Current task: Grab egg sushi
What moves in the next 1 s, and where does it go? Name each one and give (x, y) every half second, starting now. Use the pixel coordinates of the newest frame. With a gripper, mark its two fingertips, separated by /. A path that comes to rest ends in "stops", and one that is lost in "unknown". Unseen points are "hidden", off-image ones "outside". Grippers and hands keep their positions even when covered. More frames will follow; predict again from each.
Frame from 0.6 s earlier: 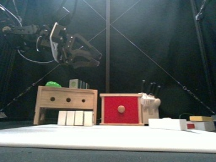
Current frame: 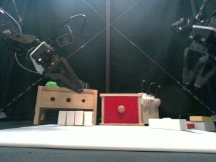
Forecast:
robot's left gripper: (82, 89)/(79, 86) (86, 78)/(85, 77) (80, 74)/(77, 72)
robot's right gripper: (193, 92)/(212, 95) (187, 106)/(215, 111) (186, 117)/(214, 121)

